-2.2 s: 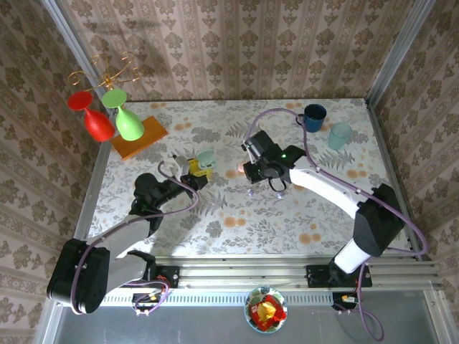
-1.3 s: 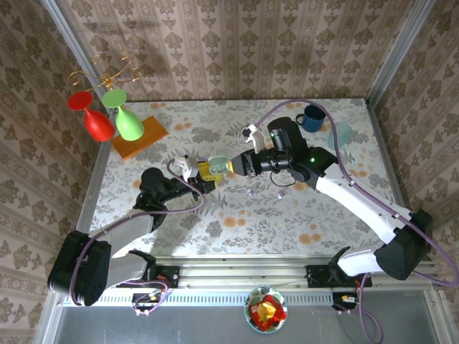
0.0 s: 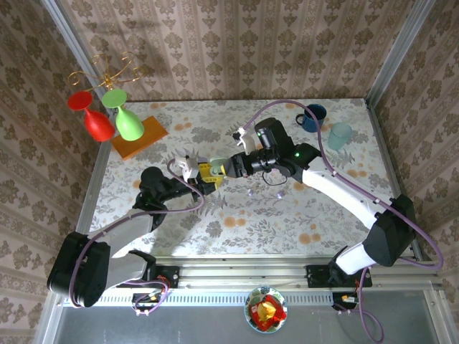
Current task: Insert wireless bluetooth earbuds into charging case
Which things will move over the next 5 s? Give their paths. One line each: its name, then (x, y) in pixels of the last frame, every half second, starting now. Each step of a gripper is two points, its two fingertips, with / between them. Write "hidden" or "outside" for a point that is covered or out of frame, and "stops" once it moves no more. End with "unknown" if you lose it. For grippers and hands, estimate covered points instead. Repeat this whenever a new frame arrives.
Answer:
mint green charging case: (219, 166) (220, 168) (221, 169) (220, 167) (221, 162) (220, 158) (218, 156) (218, 156) (219, 156) (246, 161) (266, 175)
robot's left gripper: (218, 169)/(221, 176) (218, 168)/(222, 176) (219, 168)/(224, 176) (217, 165)/(223, 173) (218, 160)/(223, 168) (217, 156)/(222, 163) (216, 154)/(222, 162) (216, 153)/(222, 161) (213, 153)/(224, 168) (210, 160)/(226, 181) (207, 161)/(225, 179)
robot's right gripper: (223, 168)/(229, 165) (226, 163)/(235, 158) (215, 154)/(226, 149) (216, 159)/(227, 155) (228, 151)/(240, 151) (222, 148)/(229, 153) (221, 149)/(227, 155) (221, 152)/(224, 155) (224, 153)/(226, 155) (256, 157)/(259, 160) (272, 174)/(275, 177)

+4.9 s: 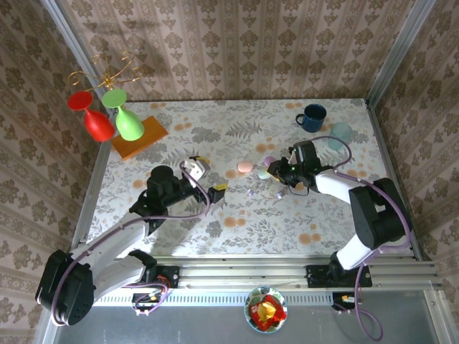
mint green charging case: (265, 174) (270, 178) stops
lavender charging case: (202, 165) hidden hidden hidden hidden hidden hidden (246, 173) (250, 177) (250, 170) (246, 159)
robot's left gripper: (209, 163)/(226, 183) (201, 161)/(222, 175) (183, 162)/(207, 165) (195, 162)/(212, 164) (196, 167)/(209, 169) (199, 168)/(208, 169) (223, 160)/(230, 166) (245, 172)/(248, 180) (248, 175)/(250, 184) (243, 171)/(250, 192) (229, 148)/(242, 170)
robot's right gripper: (269, 170)/(273, 173) (273, 174)/(282, 180) (282, 170)/(292, 176) (282, 175)/(293, 181) (282, 176)/(293, 182) (282, 176)/(293, 182) (272, 171)/(282, 174) (258, 174)/(266, 177) (256, 172)/(260, 174) (256, 168)/(258, 170) (252, 152)/(253, 155)

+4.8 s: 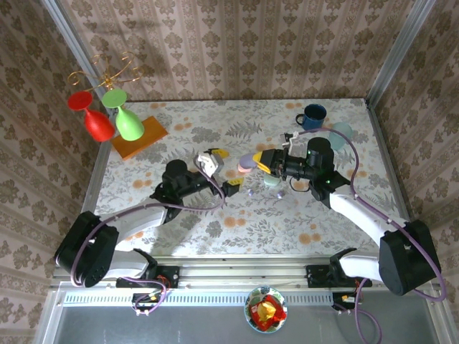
lavender charging case: (248, 161) (243, 156) (238, 153) (237, 153) (237, 153) (236, 156) (235, 158) (234, 170) stops
robot's left gripper: (229, 155)/(243, 178) (233, 148)/(244, 169) (236, 147)/(245, 164) (238, 150)/(244, 163) (238, 151)/(243, 161) (238, 152)/(242, 161) (237, 157)/(240, 166) (234, 168)/(236, 178) stops
robot's right gripper: (255, 157)/(256, 159) (247, 150)/(246, 153) (246, 149)/(245, 152) (244, 150)/(244, 153) (244, 150)/(243, 153) (244, 150)/(243, 153) (249, 147)/(249, 155) (254, 163)/(264, 154) (239, 177)/(251, 162) (239, 173)/(252, 157) (242, 160)/(257, 147)

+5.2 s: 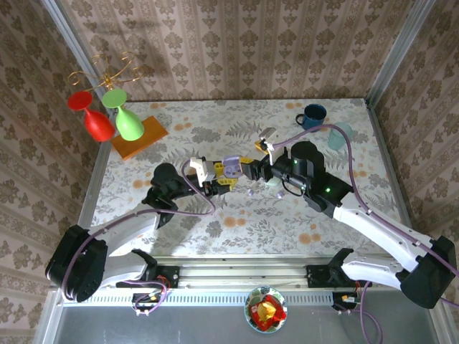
lavender charging case: (232, 167) (228, 164) (221, 160) (220, 159) (220, 160) (219, 160) (210, 157) (202, 156) (202, 156) (202, 156) (207, 161)
robot's left gripper: (234, 169)/(237, 178) (229, 166)/(232, 175) (221, 162)/(225, 169) (222, 162)/(225, 170) (221, 163)/(225, 170) (221, 163)/(224, 170) (210, 160)/(215, 167) (203, 160)/(207, 166) (203, 159)/(208, 166) (204, 160)/(208, 166) (208, 164)/(212, 170)
robot's right gripper: (242, 157)/(257, 143) (248, 152)/(264, 140) (276, 173)/(289, 175) (275, 193)/(285, 195) (273, 192)/(284, 193) (272, 190)/(282, 190) (274, 184)/(286, 181) (276, 191)/(287, 186) (277, 193)/(285, 189) (279, 192)/(283, 190) (276, 188)/(279, 187)

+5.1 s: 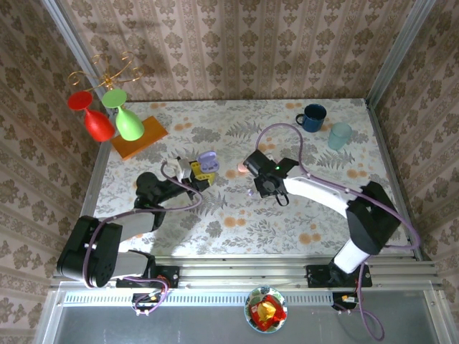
lavender charging case: (209, 162) (214, 167) (217, 171) (218, 172) (218, 173) (218, 172) (218, 172) (217, 171) stops
robot's left gripper: (210, 165)/(214, 172) (216, 170)/(219, 177) (219, 174)/(221, 182) (220, 175)/(222, 184) (220, 176)/(222, 184) (220, 175)/(222, 183) (219, 174)/(221, 182) stops
robot's right gripper: (270, 185)/(273, 183) (245, 179)/(248, 178) (229, 167)/(232, 165) (224, 174)/(226, 172) (222, 175)/(225, 173) (223, 174)/(230, 168) (256, 169)/(265, 170) (251, 183)/(260, 185) (246, 183)/(254, 185) (243, 188)/(251, 190) (239, 196)/(248, 197)

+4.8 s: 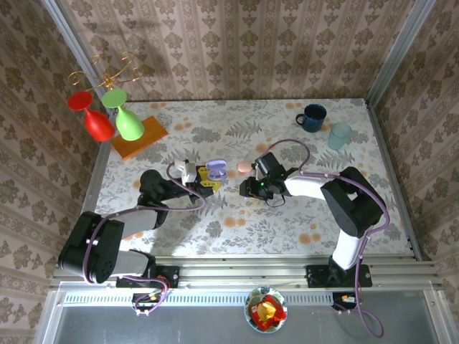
lavender charging case: (217, 170) (214, 166) (208, 159) (194, 153) (181, 147) (170, 142) (170, 142) (174, 146) (193, 154) (212, 163) (222, 163)
lavender earbud: (220, 174) (219, 170) (213, 163) (200, 156) (187, 149) (176, 144) (177, 144) (181, 148) (199, 157) (218, 166) (226, 166)
robot's left gripper: (219, 173)/(221, 180) (216, 169)/(219, 177) (210, 162)/(214, 169) (191, 149)/(196, 155) (172, 145)/(179, 148) (172, 146)/(179, 150) (172, 147)/(179, 150) (174, 148)/(181, 152) (193, 156)/(200, 162) (214, 168)/(220, 175) (223, 166)/(228, 173)
robot's right gripper: (241, 192)/(250, 194) (235, 200)/(244, 201) (228, 205)/(237, 206) (227, 199)/(237, 196) (230, 204)/(237, 197) (232, 205)/(237, 199) (234, 202)/(236, 200) (240, 198)/(242, 196) (243, 181)/(247, 180) (229, 169)/(232, 169) (224, 167)/(226, 167)

